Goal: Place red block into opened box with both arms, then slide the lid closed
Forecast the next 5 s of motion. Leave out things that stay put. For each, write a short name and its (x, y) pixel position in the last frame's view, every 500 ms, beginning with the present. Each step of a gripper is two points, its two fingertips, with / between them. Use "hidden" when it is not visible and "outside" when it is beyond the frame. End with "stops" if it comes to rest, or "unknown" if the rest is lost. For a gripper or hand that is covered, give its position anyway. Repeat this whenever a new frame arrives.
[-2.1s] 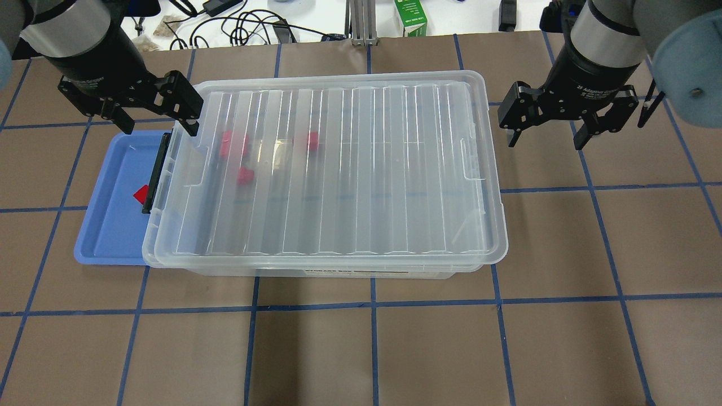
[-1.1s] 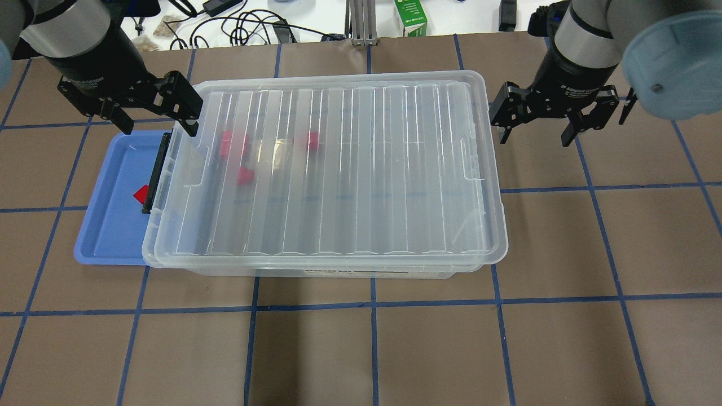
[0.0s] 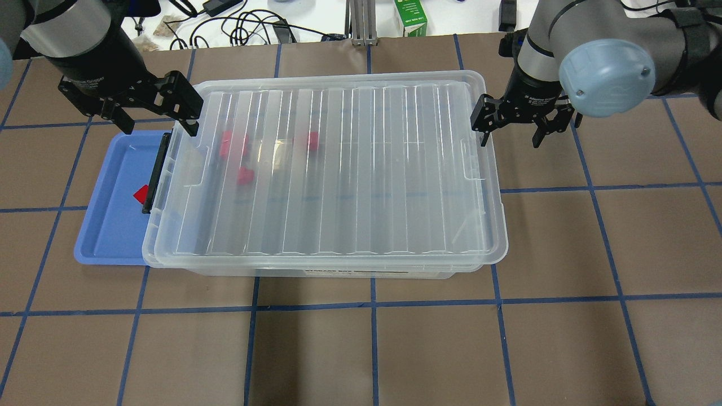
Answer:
clear plastic lid: (329, 170) (336, 170) (342, 169) (366, 168) (389, 167) (413, 167) (429, 167) (434, 167) (438, 168) stops
robot's left gripper: (134, 129)/(193, 130) (134, 129)/(193, 131) (135, 129)/(194, 131) (135, 129)/(194, 131) (135, 129)/(194, 131) (134, 129)/(193, 130) (134, 129)/(193, 130) (134, 130)/(193, 131) (111, 129)/(166, 136) (59, 155)/(101, 165) (85, 174)/(116, 187)
robot's right gripper: (484, 142)/(533, 144) (484, 145)/(532, 146) (488, 146)/(535, 145) (512, 143)/(559, 141) (535, 142)/(582, 138) (557, 140)/(604, 134) (572, 140)/(618, 133) (577, 140)/(623, 133) (580, 142)/(627, 134) (586, 143)/(633, 135) (588, 137)/(636, 129)

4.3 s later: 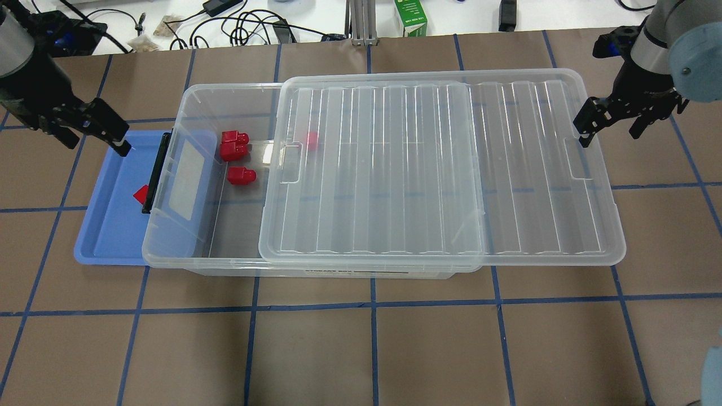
red block: (143, 195) (143, 195) (143, 195) (143, 195) (144, 194) (143, 187) (130, 171) (110, 140) (172, 144) (211, 168) (224, 187)
robot's left gripper: (78, 144)/(127, 150) (73, 166)/(108, 179) (98, 182)/(127, 194) (115, 190)/(142, 199) (129, 195)/(153, 203) (140, 199)/(153, 203) (125, 184)/(135, 188) (89, 154)/(102, 158) (172, 146)/(188, 148) (213, 177)/(228, 178) (220, 194)/(235, 195)
robot's right gripper: (584, 142)/(631, 135) (586, 142)/(634, 134) (593, 130)/(644, 122) (612, 131)/(672, 125) (578, 134)/(641, 133) (554, 140)/(616, 140) (554, 136)/(617, 136) (553, 134)/(617, 134) (546, 136)/(609, 135) stops

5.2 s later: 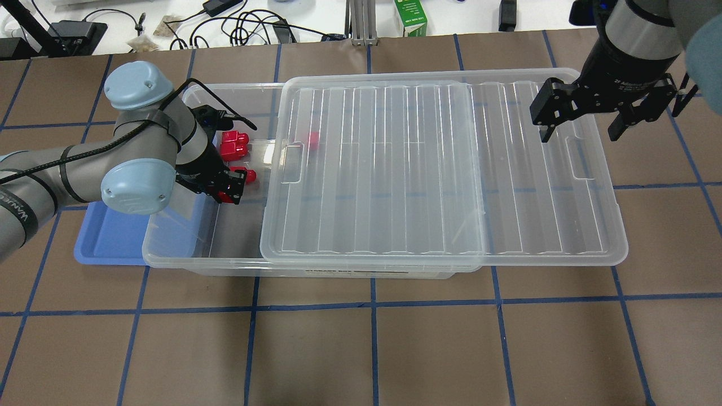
clear plastic lid: (443, 168) (443, 168) (443, 168) (443, 168) (443, 168) (443, 168) (443, 168) (443, 168) (443, 168) (428, 167) (410, 167)
red block: (227, 193) (232, 198) (239, 208) stops
robot's left gripper: (223, 199)/(237, 199) (225, 202)/(240, 203) (215, 197)/(245, 198) (192, 163)/(234, 165) (159, 126)/(211, 127) (156, 128)/(212, 128) (159, 130)/(215, 130) (156, 126)/(213, 127) (146, 124)/(205, 125) stops
robot's right gripper: (545, 137)/(608, 136) (545, 137)/(608, 136) (547, 136)/(610, 135) (555, 139)/(619, 136) (579, 138)/(644, 136) (623, 139)/(684, 135) (628, 148)/(681, 142) (624, 161)/(676, 158) (609, 164)/(659, 164) (593, 162)/(642, 162) (573, 161)/(621, 160)

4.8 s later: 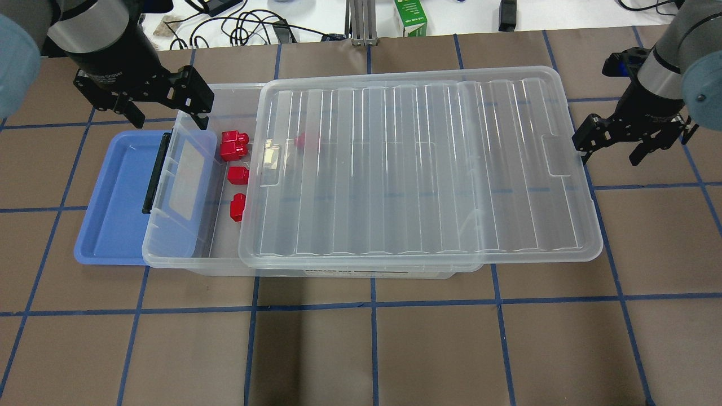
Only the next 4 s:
clear plastic lid: (419, 167) (392, 167) (366, 168) (354, 169) (345, 169) (336, 170) stops
robot's right gripper: (581, 161)/(630, 161) (559, 161)/(608, 159) (532, 160)/(579, 157) (509, 160)/(557, 157) (500, 162)/(548, 158) (505, 143)/(554, 139) (527, 119)/(585, 114) (525, 122)/(587, 123) (518, 133)/(580, 134)

